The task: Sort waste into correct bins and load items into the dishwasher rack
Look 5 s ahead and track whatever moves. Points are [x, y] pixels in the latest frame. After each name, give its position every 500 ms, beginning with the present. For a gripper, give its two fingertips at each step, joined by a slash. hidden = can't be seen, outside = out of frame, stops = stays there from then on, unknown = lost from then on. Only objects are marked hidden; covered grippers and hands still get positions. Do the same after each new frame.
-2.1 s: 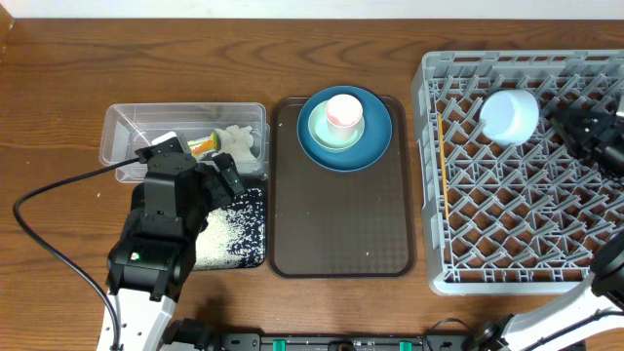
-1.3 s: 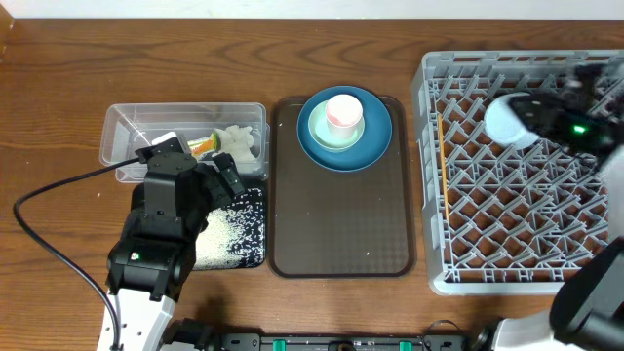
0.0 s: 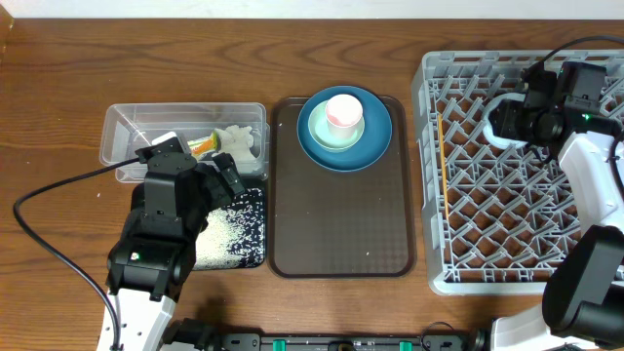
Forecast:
left gripper: [228, 160]/[242, 191] [228, 160]/[242, 191] [228, 160]/[242, 191] [228, 160]/[242, 191] [228, 160]/[242, 191] [241, 160]/[252, 193] [282, 135]/[289, 170] [328, 100]/[332, 134] [336, 98]/[339, 125] [335, 105]/[337, 127] [334, 106]/[335, 124]
right gripper: [495, 109]/[493, 131] [507, 103]/[504, 127] [465, 106]/[467, 122] [404, 122]/[408, 132] [355, 140]/[364, 154] [341, 153]/[353, 169] [371, 145]/[377, 170] [408, 131]/[408, 168] stops

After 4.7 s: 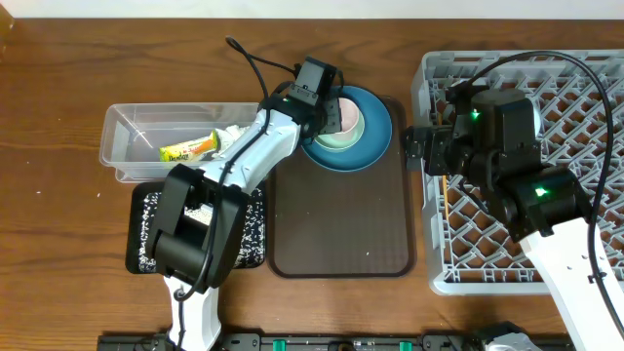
pink cup: [341, 117] [346, 109] [350, 105] [352, 112] [355, 119] [362, 128] [367, 134] [362, 131] [360, 130] [391, 115] [426, 100]
left gripper: [333, 109]/[334, 128] [335, 104]/[336, 121] [336, 101]/[336, 117] [337, 106]/[334, 121] [338, 111]/[333, 126] [343, 118]/[335, 133] [347, 123]/[340, 139] [343, 121]/[336, 137] [339, 119]/[334, 141] [308, 105]/[307, 121] [289, 97]/[291, 108]
right gripper: [406, 131]/[408, 168] [407, 131]/[408, 168] [409, 132]/[406, 169] [414, 136]/[397, 175] [420, 141]/[388, 181] [415, 139]/[376, 179] [400, 130]/[366, 168] [395, 125]/[364, 161] [392, 121]/[364, 156] [413, 108]/[389, 139] [437, 92]/[418, 121]

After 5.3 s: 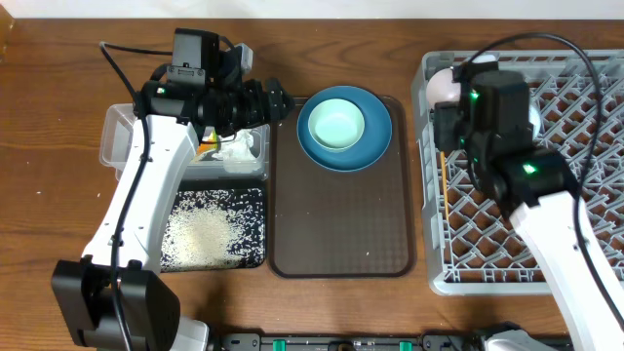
pink cup: [449, 90] [467, 95] [451, 101] [447, 103] stops
left gripper: [291, 98]/[293, 107] [291, 98]/[293, 107] [291, 98]/[293, 107] [291, 98]/[293, 107] [291, 98]/[293, 107] [291, 98]/[293, 107] [299, 101]/[300, 113] [319, 110]/[319, 129] [339, 119]/[337, 144] stops
right gripper: [454, 80]/[439, 108] [466, 90]/[455, 116] [448, 96]/[440, 121] [442, 95]/[435, 124] [444, 95]/[439, 130] [434, 103]/[431, 138] stops

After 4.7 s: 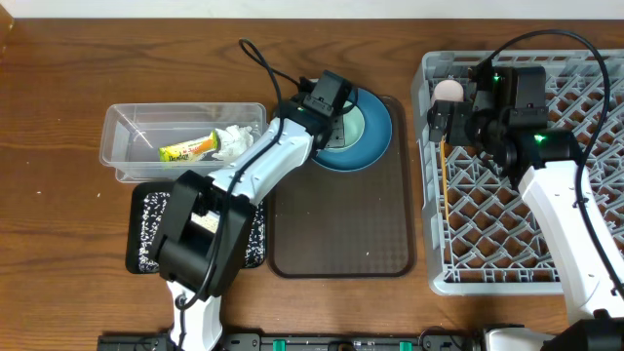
mint green bowl: [336, 125] [336, 125] [336, 125] [336, 125] [336, 125] [339, 124] [339, 124] [337, 126] [337, 117] [339, 131] [350, 150]
left gripper: [338, 123]/[335, 145] [333, 120]/[331, 142] [333, 122]/[330, 144] [331, 127]/[328, 145] [331, 130]/[329, 145] [332, 132]/[331, 143] [332, 132]/[331, 143] [327, 129]/[326, 140] [320, 124]/[320, 136] [319, 134]/[318, 145] [331, 149]/[330, 160]
right gripper: [434, 103]/[431, 138] [434, 103]/[431, 138] [434, 103]/[431, 138] [434, 103]/[431, 138] [434, 103]/[431, 138] [434, 103]/[431, 138] [434, 103]/[431, 138] [434, 103]/[431, 138] [434, 103]/[431, 138] [404, 128]/[406, 146] [379, 143]/[387, 161]

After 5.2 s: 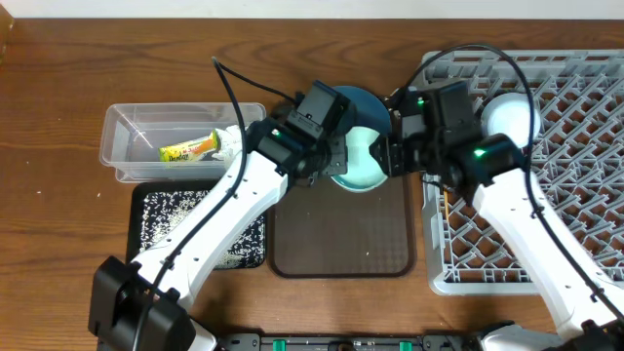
mint green bowl: [358, 159] [359, 163] [360, 164] [365, 159] [380, 141] hidden hidden hidden hidden [610, 138] [610, 138]
left gripper: [338, 156]/[337, 168] [340, 158]/[339, 170] [341, 158]/[340, 171] [343, 149]/[342, 172] [339, 134]/[339, 167] [344, 128]/[344, 165] stops
right gripper: [371, 146]/[380, 169] [380, 151]/[385, 173] [383, 154]/[387, 174] [386, 156]/[388, 167] [412, 141]/[413, 153] [500, 135]/[500, 146] [568, 135]/[567, 147] [604, 147]/[601, 159] [600, 141]/[597, 152] [590, 132]/[589, 145] [579, 125]/[578, 145]

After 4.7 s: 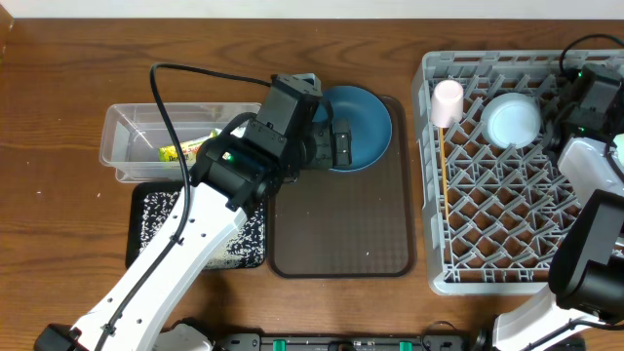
left gripper: [346, 125]/[347, 164] [346, 125]/[347, 164] [346, 125]/[347, 164] [346, 125]/[347, 164] [346, 125]/[347, 164] [346, 125]/[347, 164] [346, 125]/[347, 164] [342, 122]/[342, 161] [330, 115]/[330, 154] [257, 108]/[267, 150] [212, 105]/[227, 149]
right gripper: [587, 129]/[588, 142] [574, 123]/[572, 146] [577, 111]/[571, 143] outside outside outside [582, 137]/[585, 153] [495, 127]/[503, 146] [394, 136]/[404, 158] [330, 149]/[343, 173] [317, 159]/[333, 185]

